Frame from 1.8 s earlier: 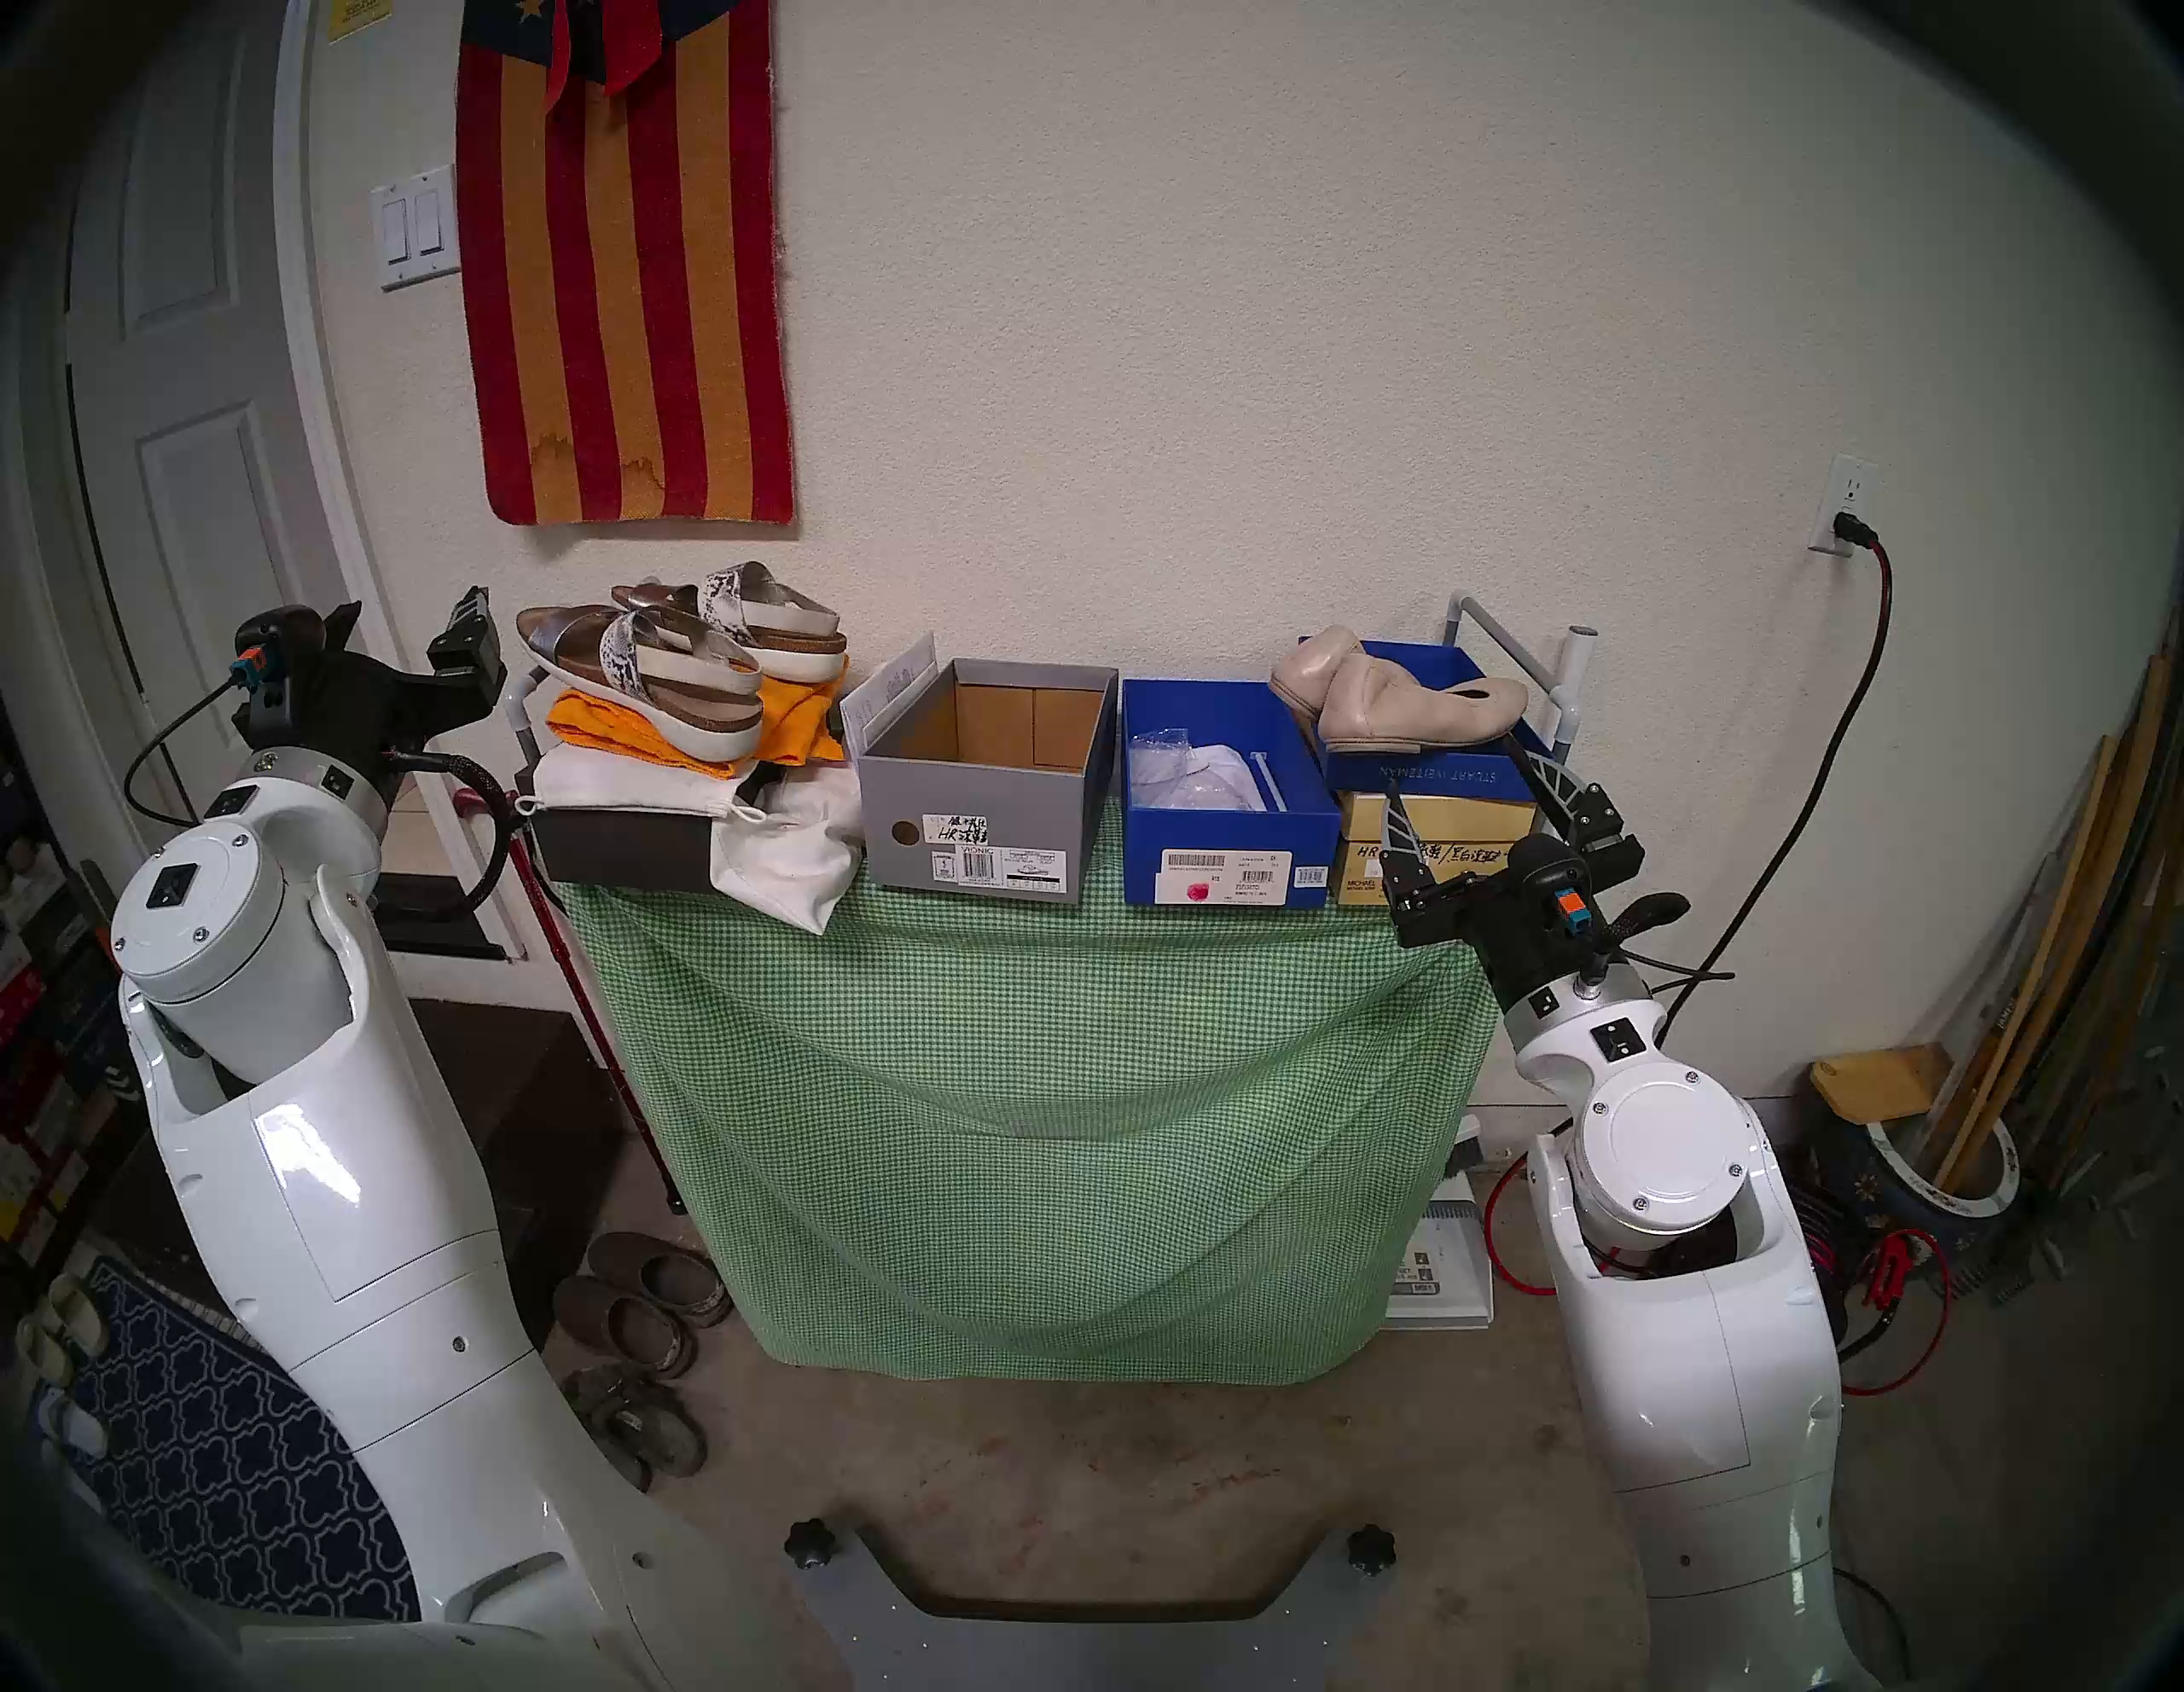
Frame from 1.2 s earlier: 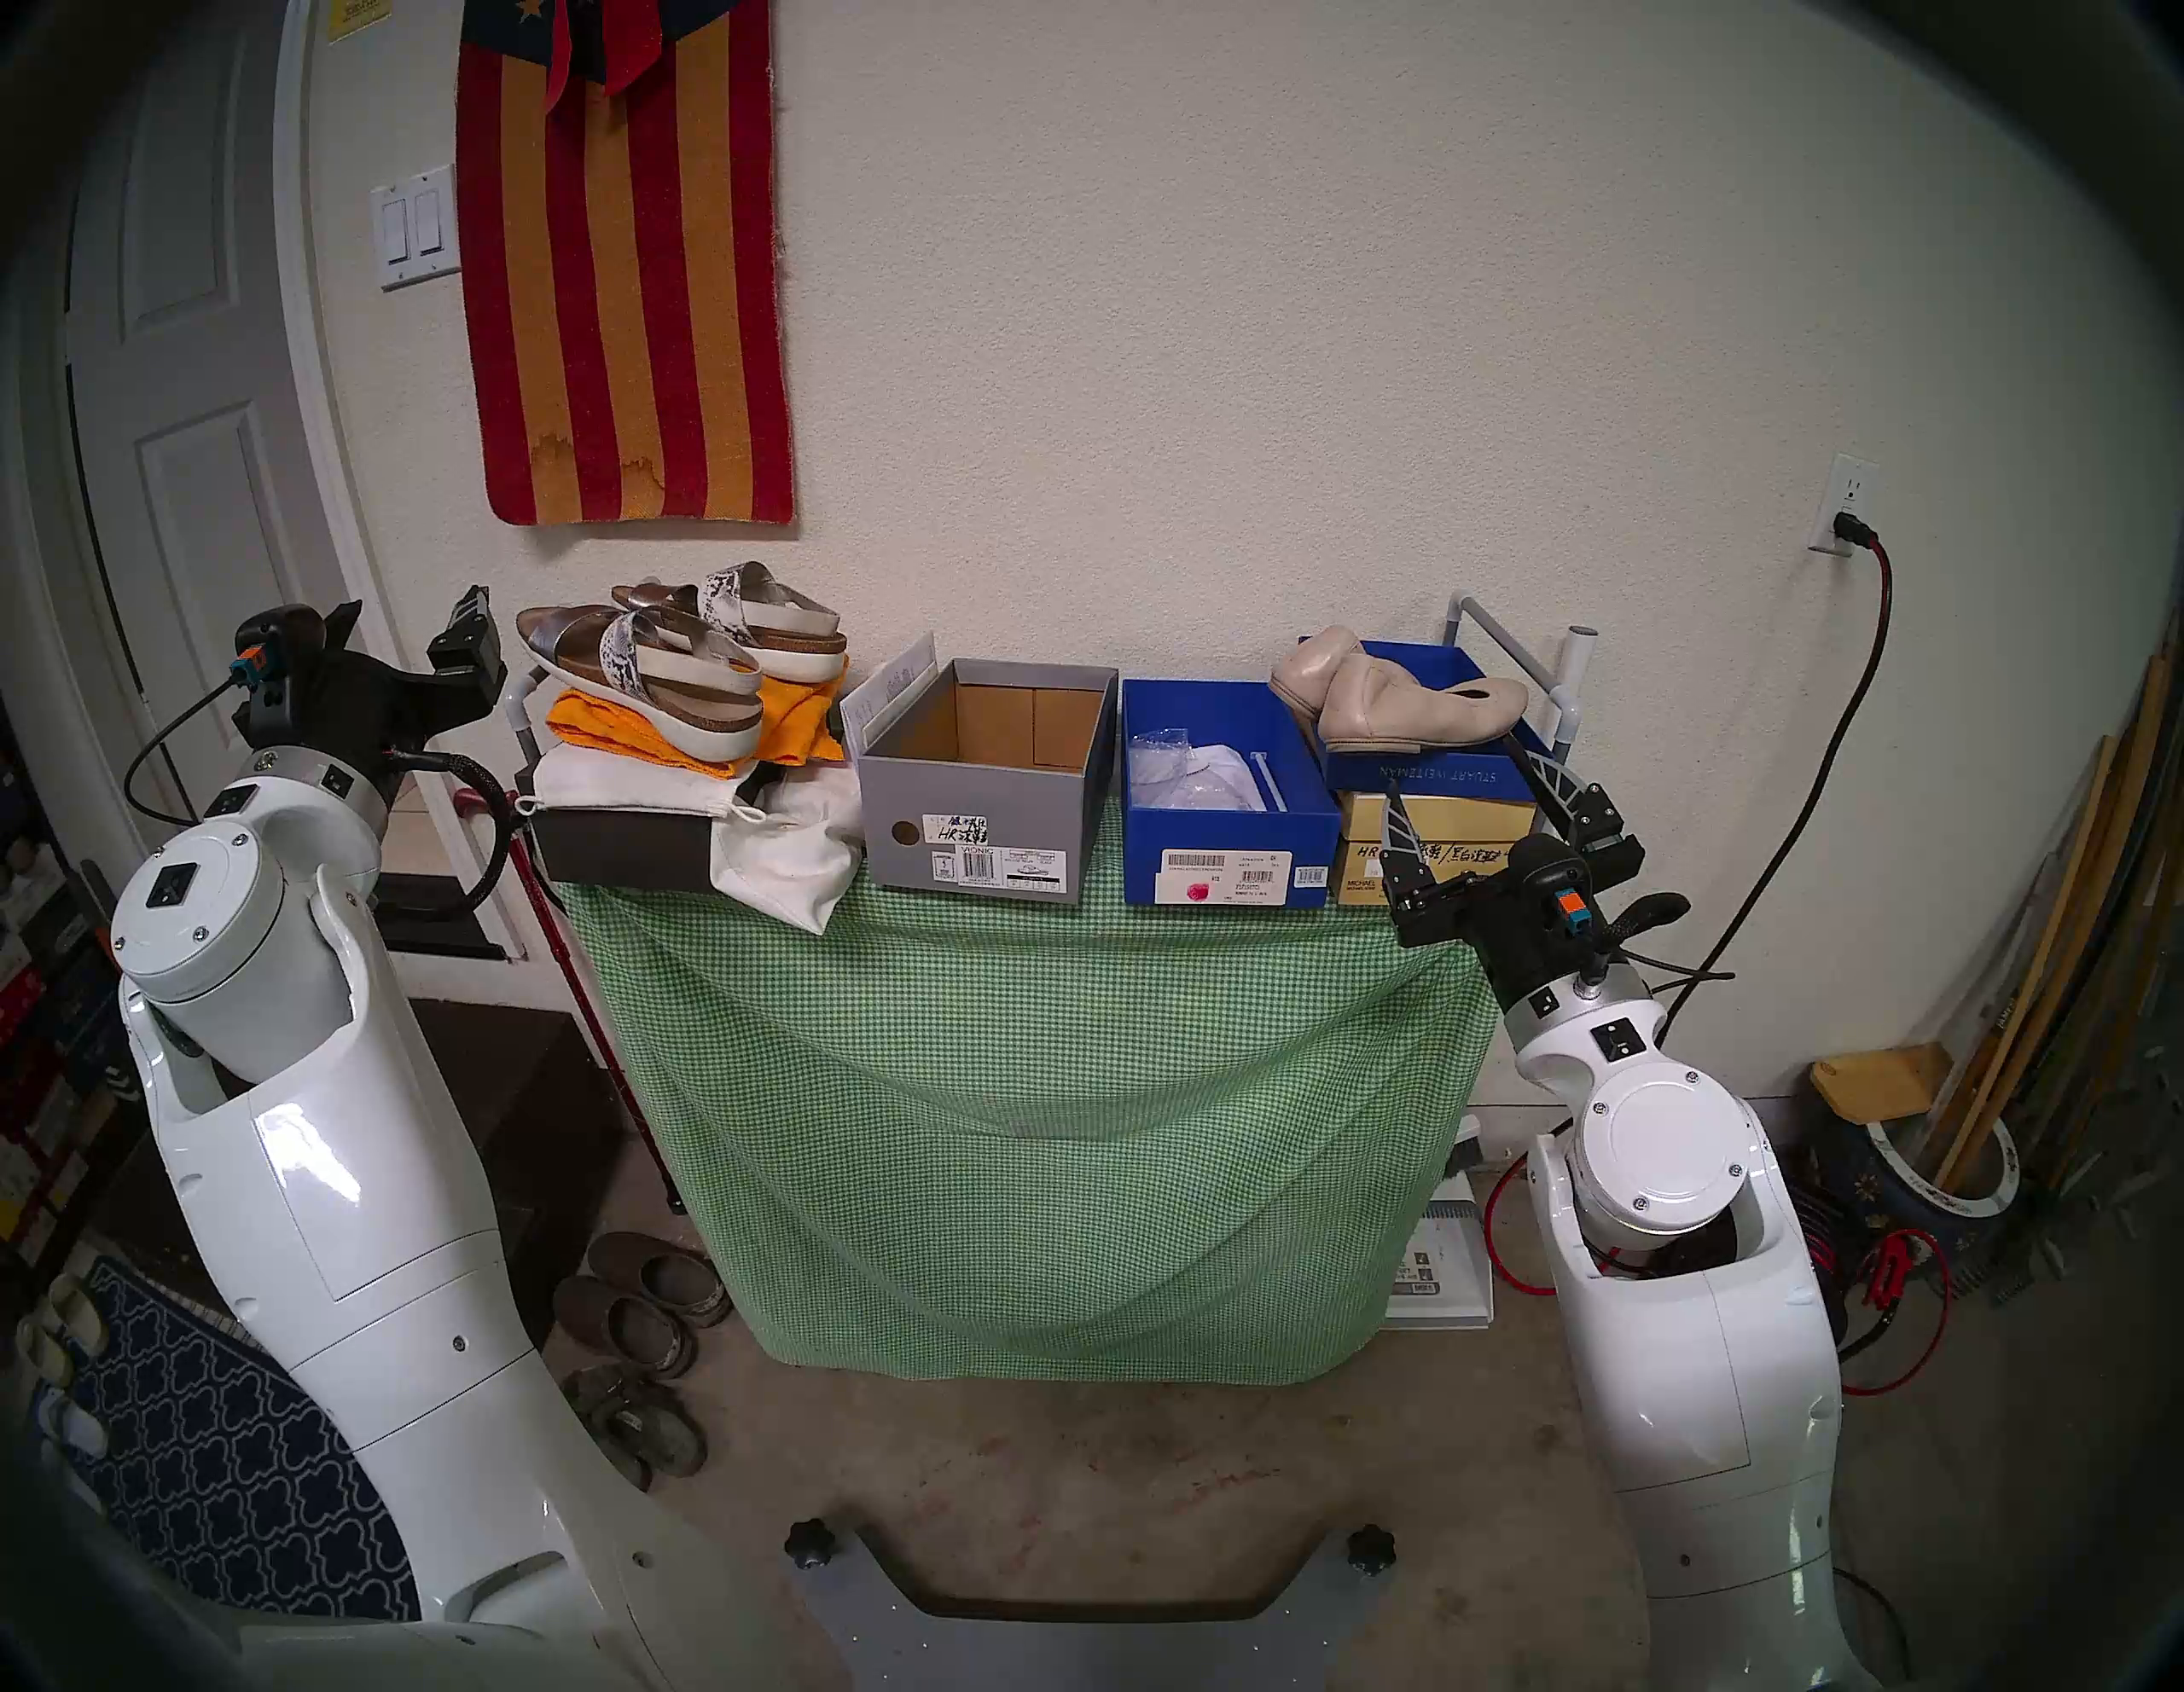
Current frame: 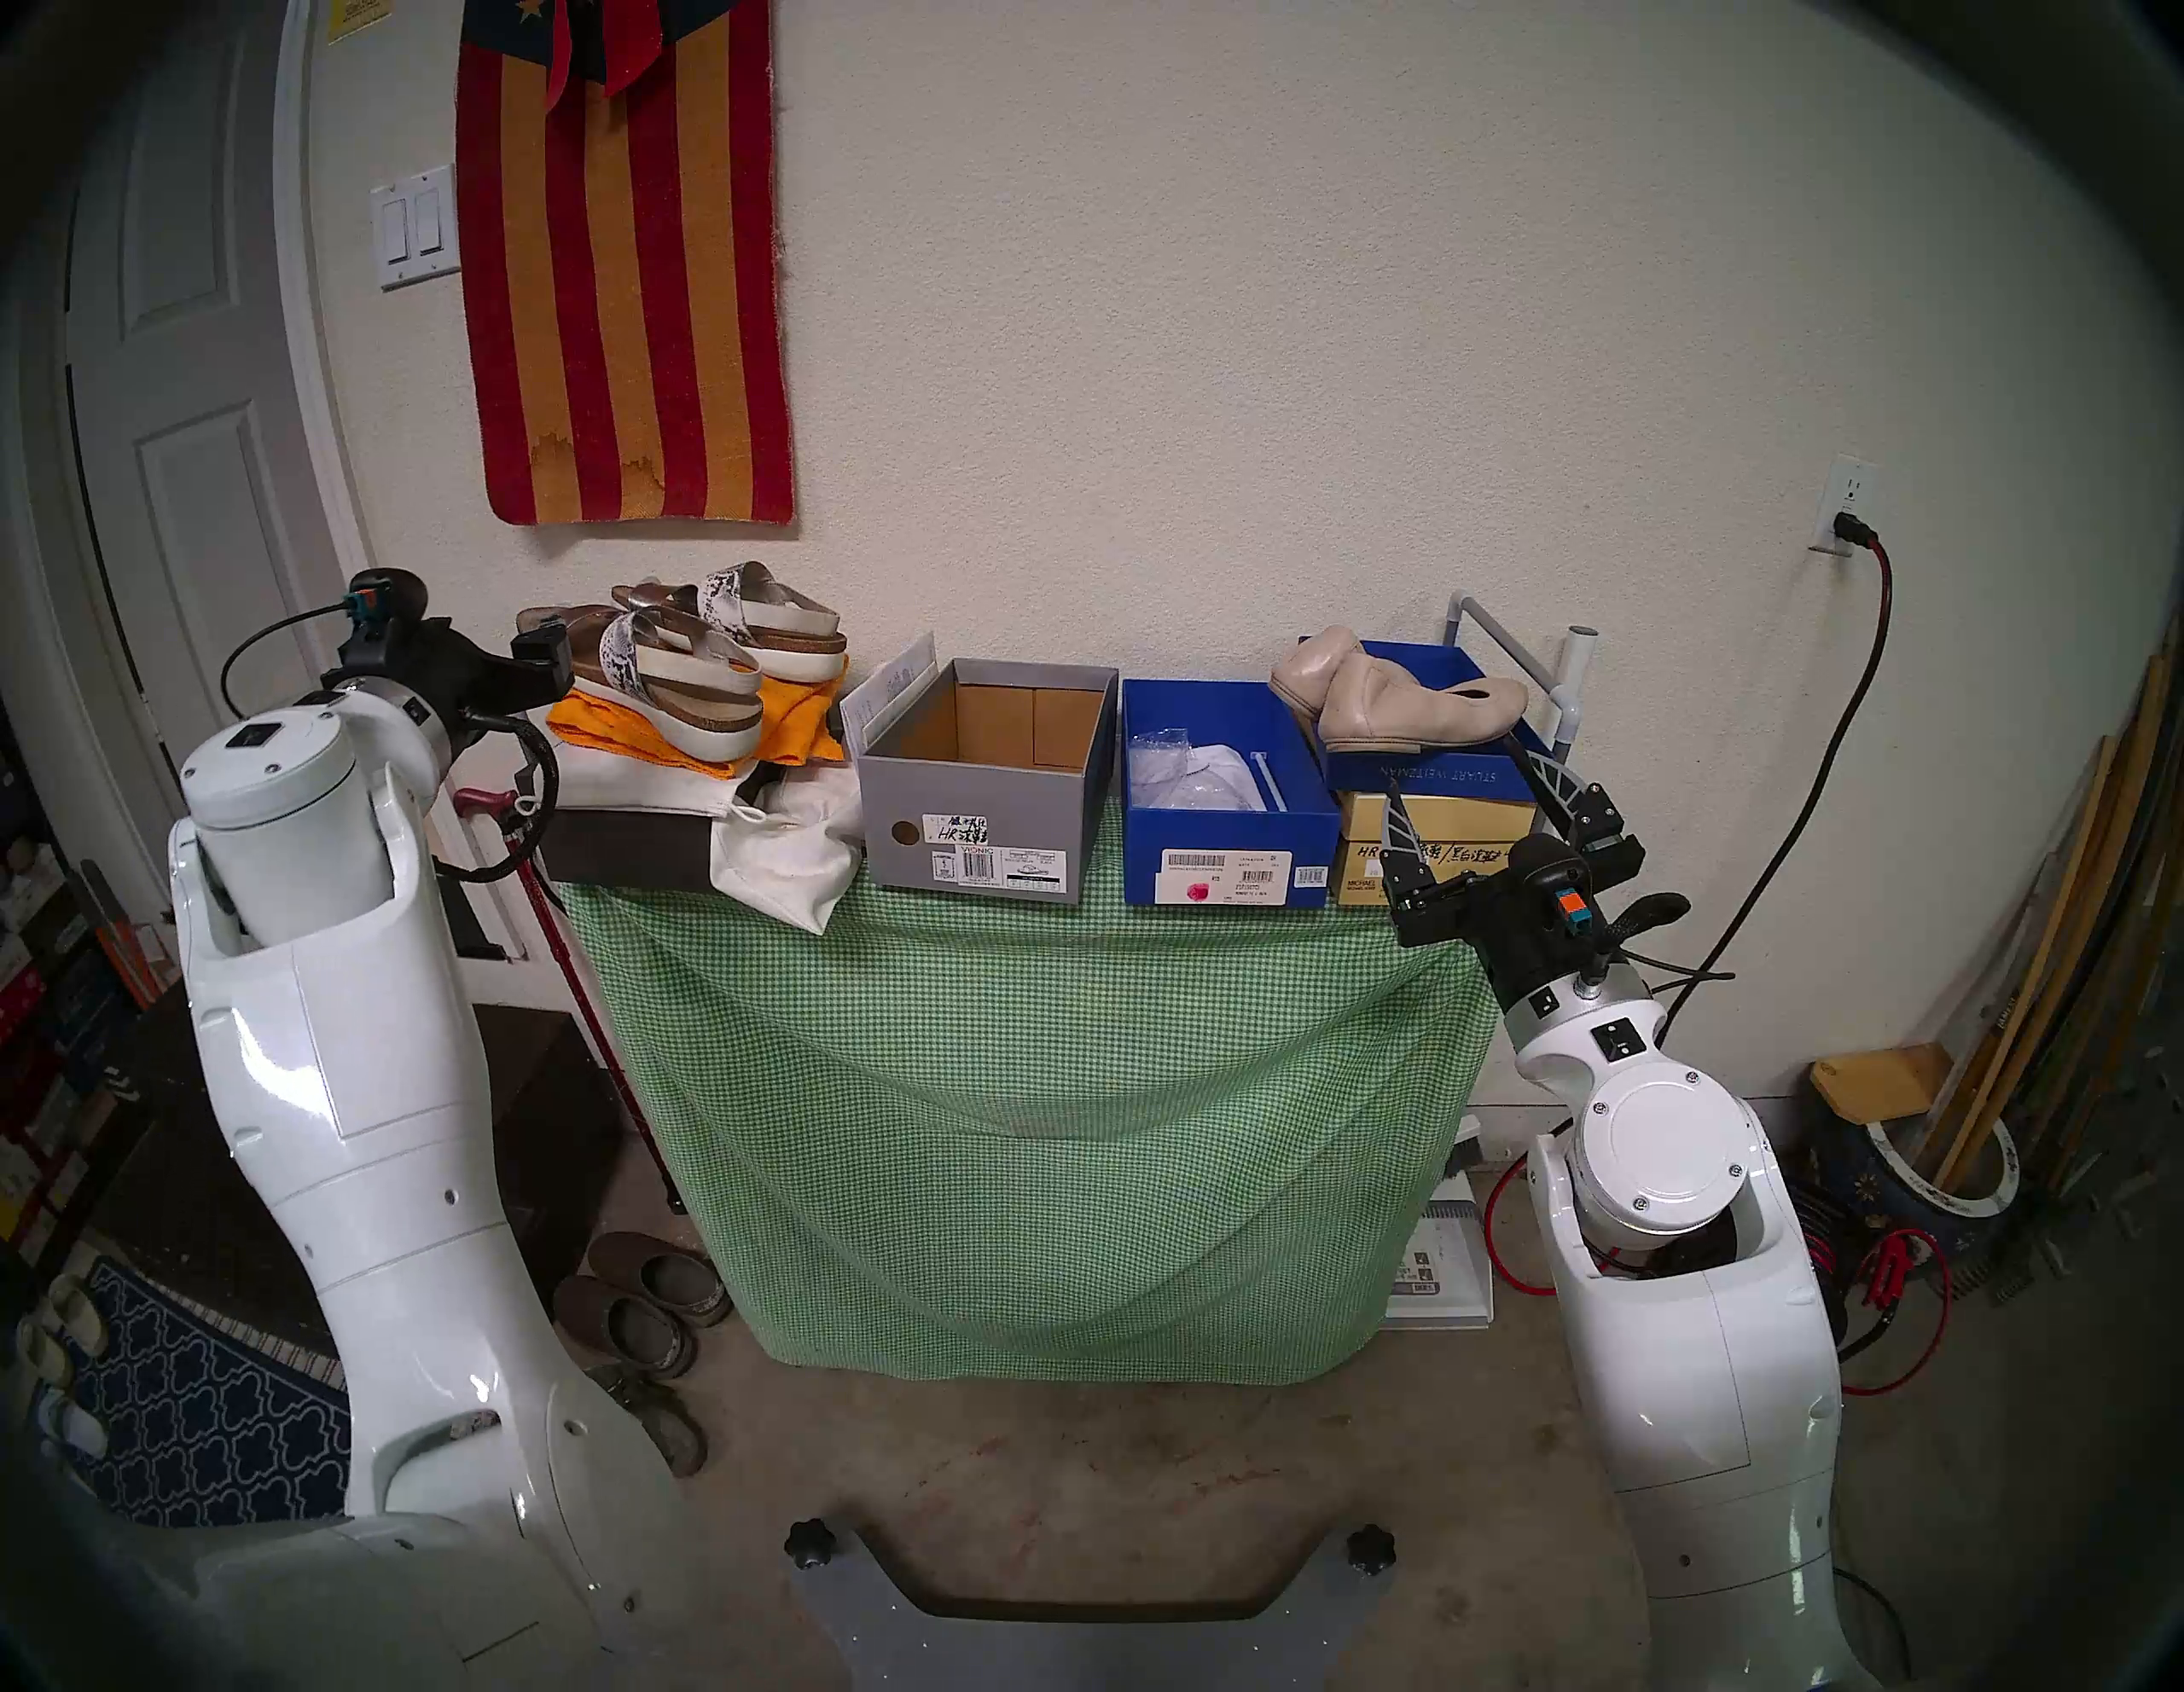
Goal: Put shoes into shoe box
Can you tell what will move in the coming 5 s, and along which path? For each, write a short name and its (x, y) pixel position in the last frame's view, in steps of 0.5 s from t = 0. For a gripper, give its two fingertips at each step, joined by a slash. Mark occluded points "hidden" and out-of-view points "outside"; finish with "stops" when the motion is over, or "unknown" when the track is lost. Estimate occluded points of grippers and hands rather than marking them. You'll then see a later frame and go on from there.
white strappy sandal: (648, 675) (662, 671) (676, 666) (701, 673) (702, 689) (689, 690) (672, 680) (656, 669) (668, 647) (706, 615) (785, 569)
robot's left gripper: (436, 621)/(547, 616) (511, 629)/(612, 637) (572, 600)/(667, 614) (590, 616)/(681, 632) (667, 603)/(758, 629) (612, 631)/(704, 656) (664, 629)/(670, 631) (674, 594)/(680, 596) (673, 554)/(679, 556) (733, 537)/(739, 539) (812, 505)/(818, 507)

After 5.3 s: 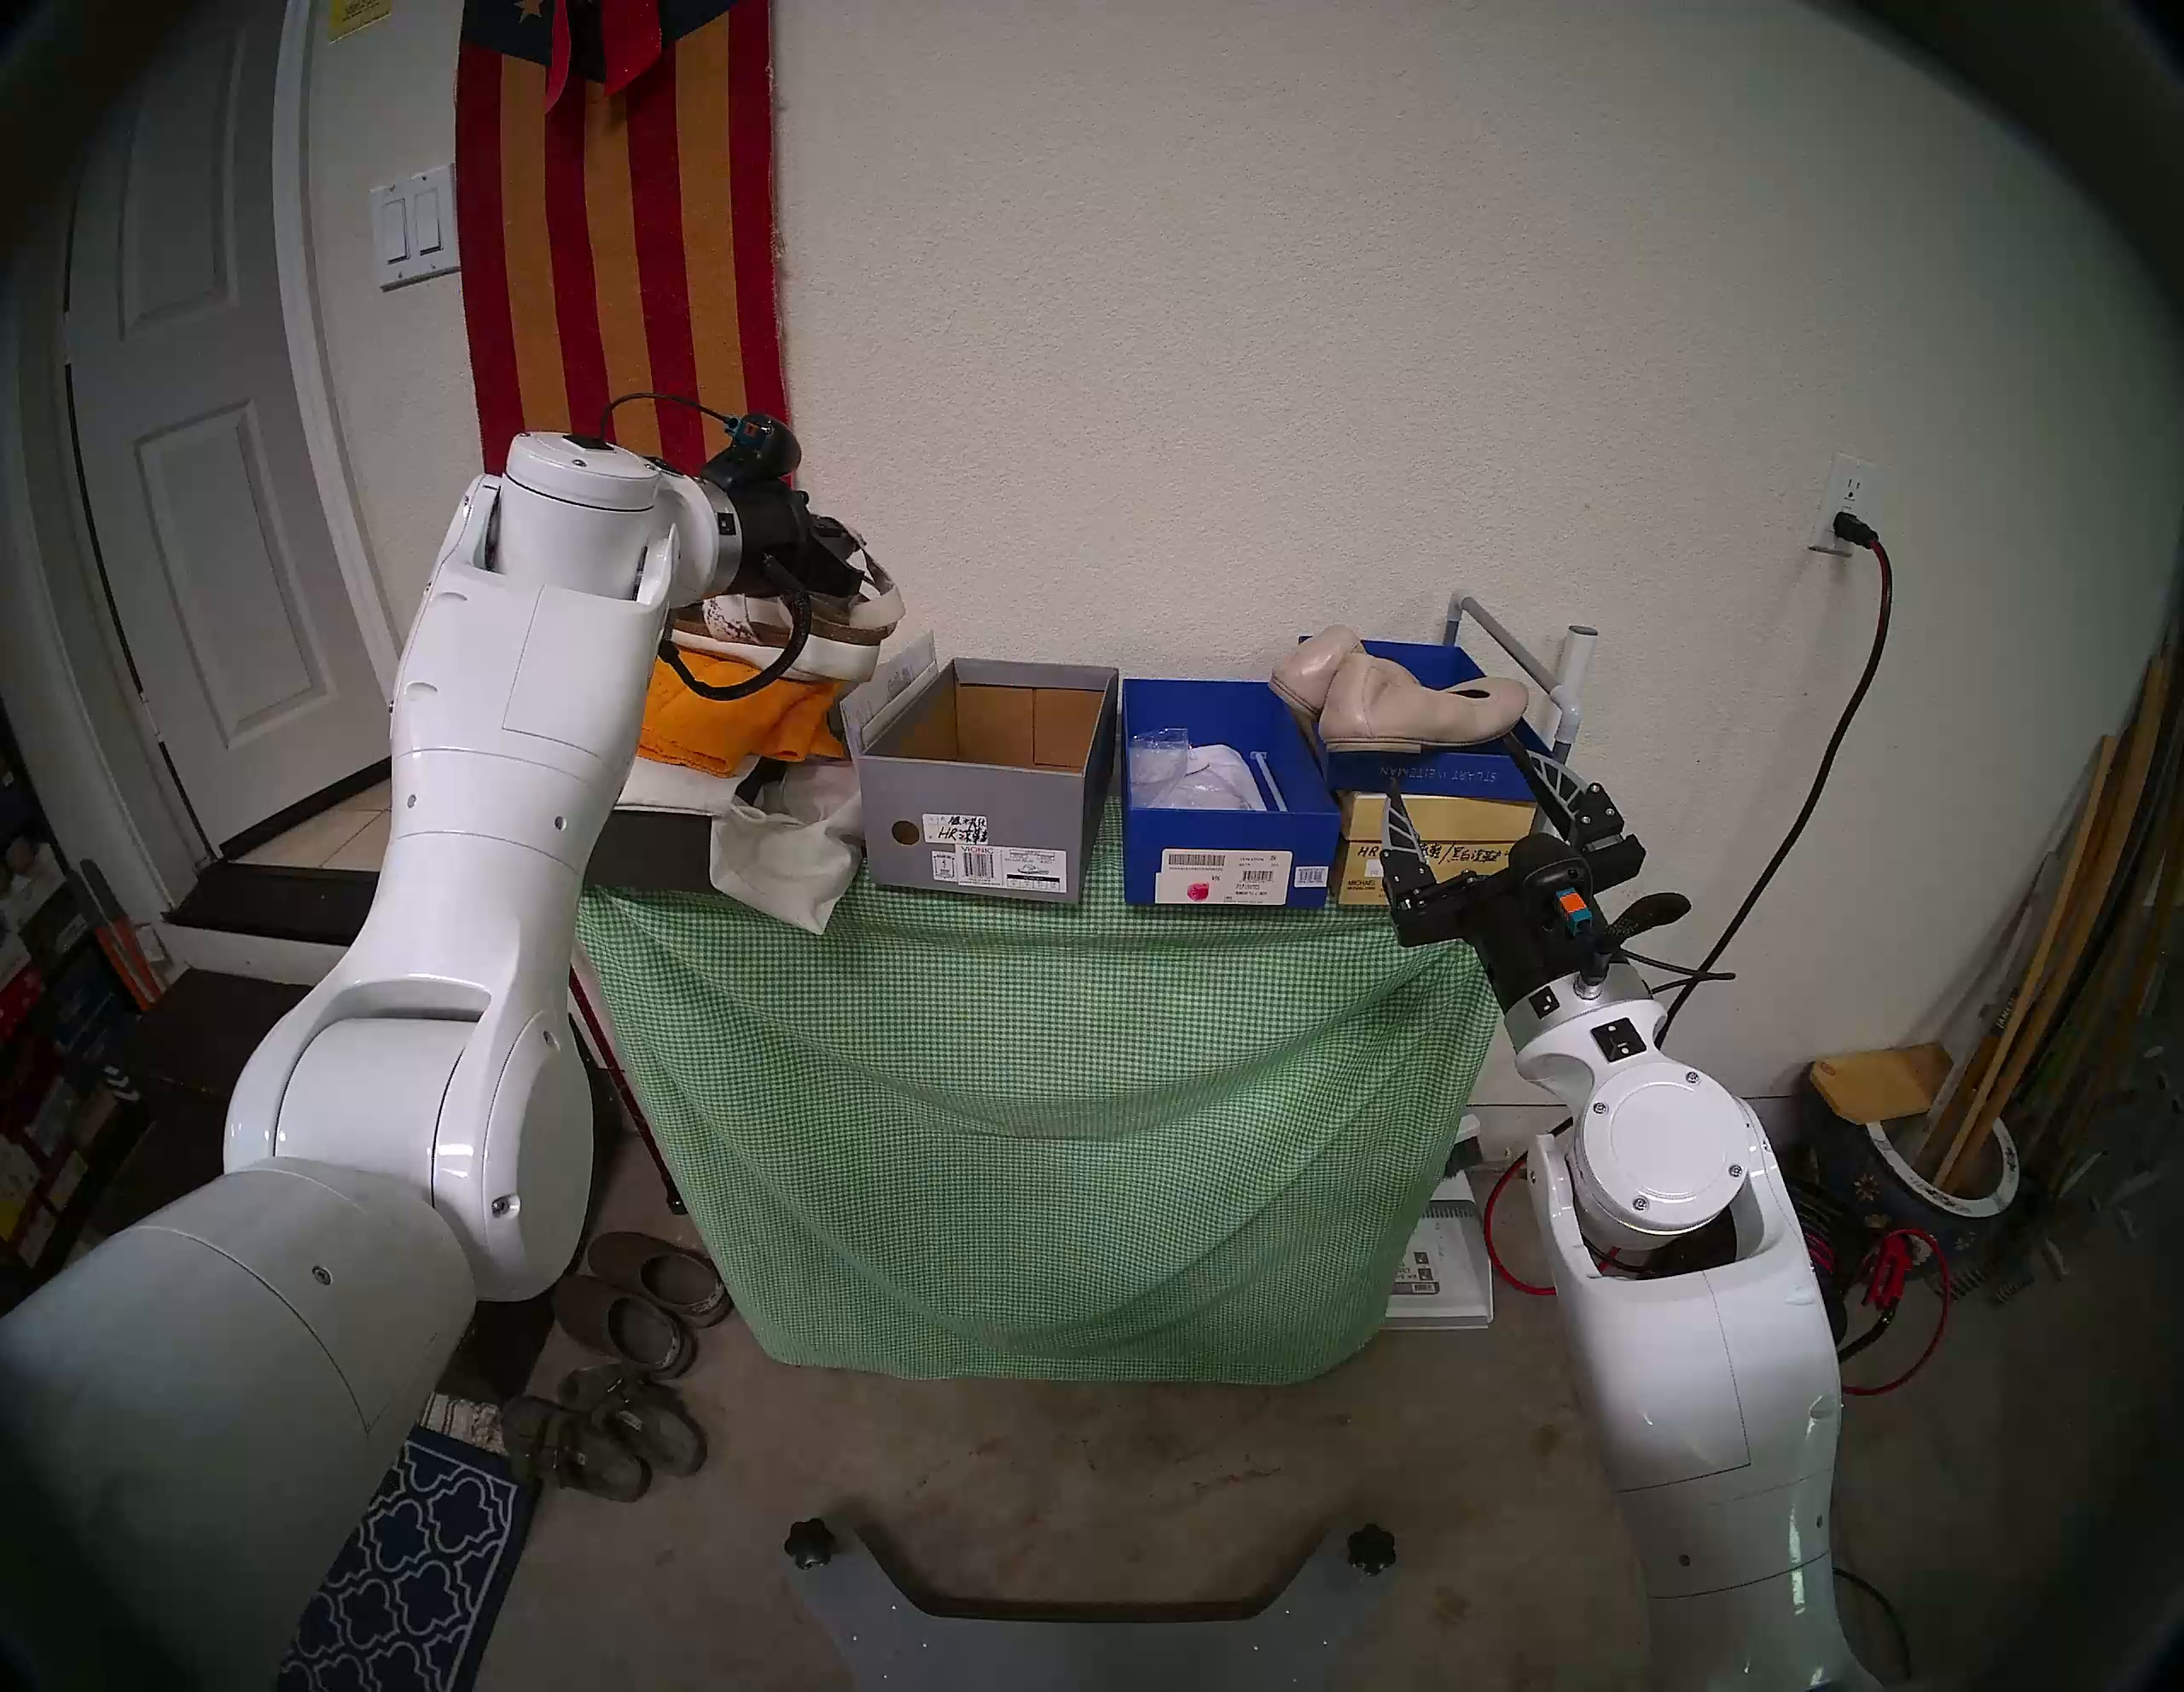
white strappy sandal: (816, 587) (853, 628) (887, 669) (902, 658) (936, 667) (960, 726) (955, 774) (950, 761) (939, 745) (943, 748) (962, 776)
robot's left gripper: (852, 529)/(858, 532) (910, 560)/(915, 563) (947, 600)/(951, 604) (953, 602)/(956, 606) (995, 599)/(998, 603) (1029, 724)/(1031, 729) (999, 746)/(1001, 754) (924, 661)/(947, 737) (855, 615)/(882, 690) (843, 629)/(870, 702) (822, 609)/(826, 689)

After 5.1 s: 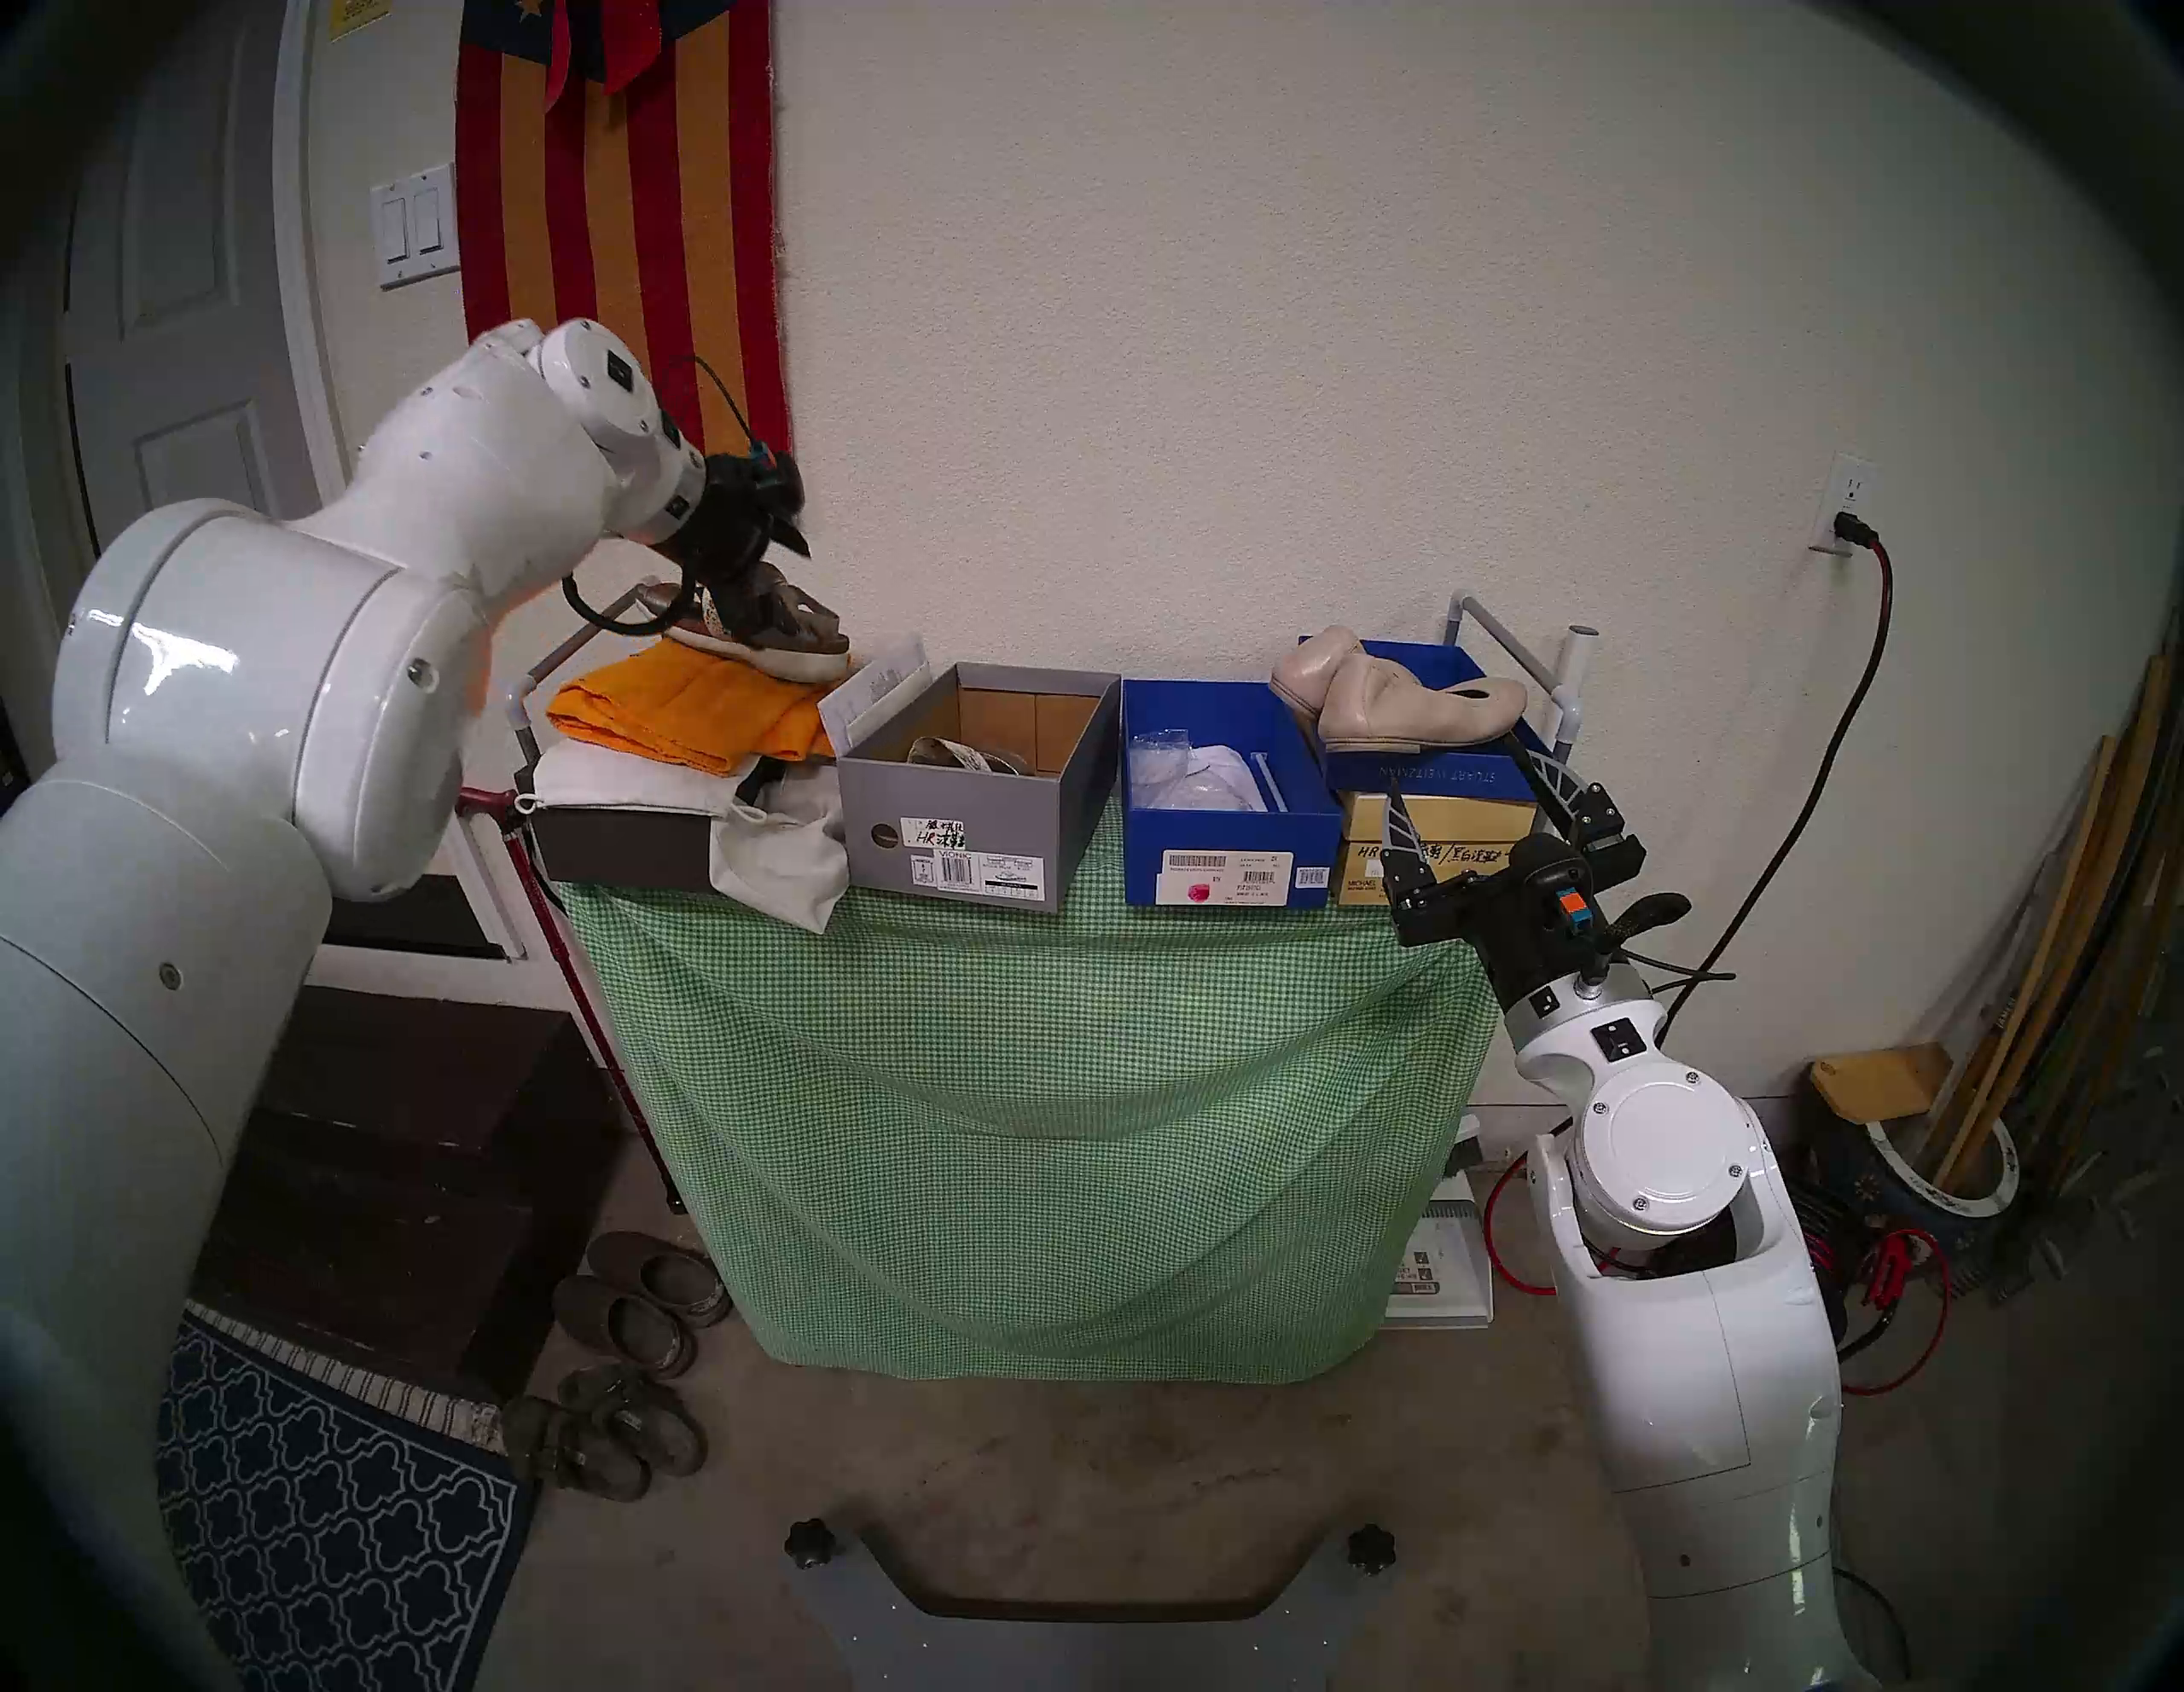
white strappy sandal: (747, 621) (748, 620) (751, 617) (749, 616) (748, 615) (743, 616) (732, 585) (766, 575) (832, 596) (898, 616) (948, 665)
robot's left gripper: (813, 574)/(824, 655) (683, 424)/(738, 491) (653, 516)/(716, 573) (716, 526)/(770, 583) (706, 550)/(763, 604) (737, 593)/(740, 596) (721, 546)/(725, 549) (767, 472)/(770, 476) (834, 459)/(836, 463) (888, 503)/(889, 507) (934, 582)/(934, 587)

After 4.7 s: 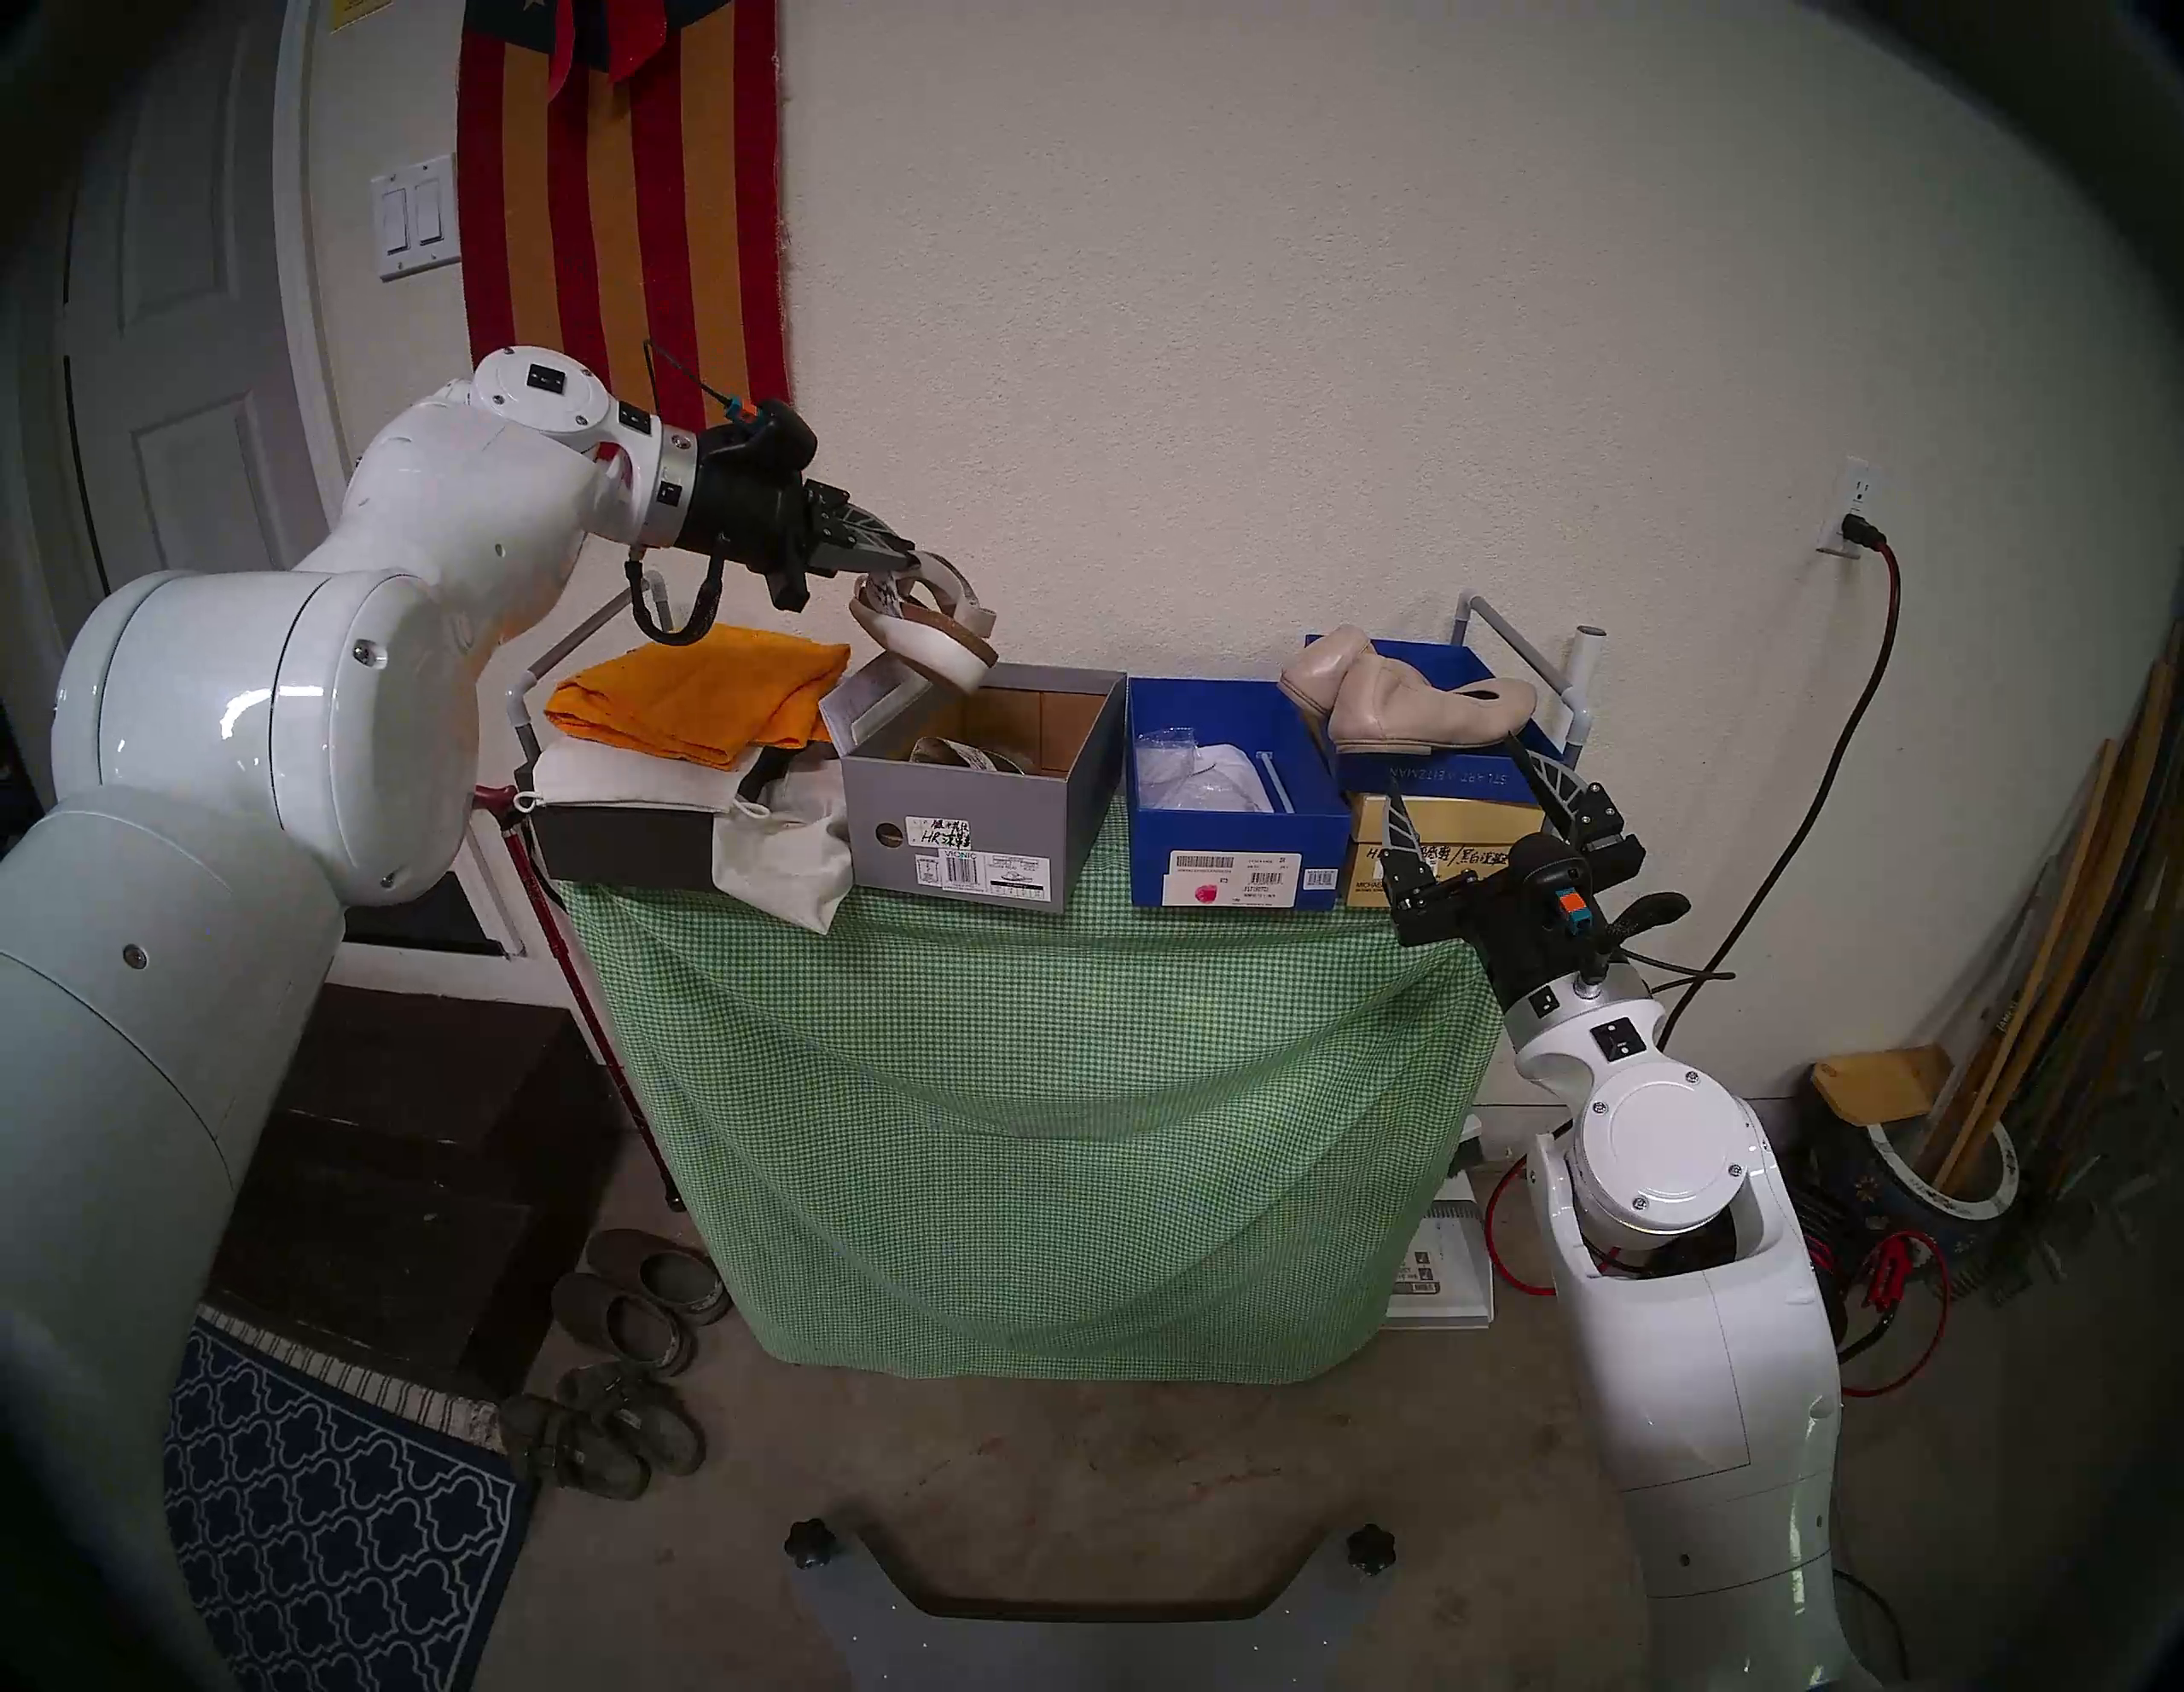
white strappy sandal: (925, 624) (963, 693) (996, 736) (1011, 736) stops
robot's left gripper: (911, 546)/(911, 550) (948, 615)/(947, 620) (1003, 708)/(1002, 713) (1009, 674)/(992, 763) (909, 633)/(902, 723) (769, 468)/(818, 538) (607, 438)/(684, 461) (525, 494)/(608, 496) (518, 488)/(601, 485) (579, 492)/(658, 493) (627, 540)/(703, 549)

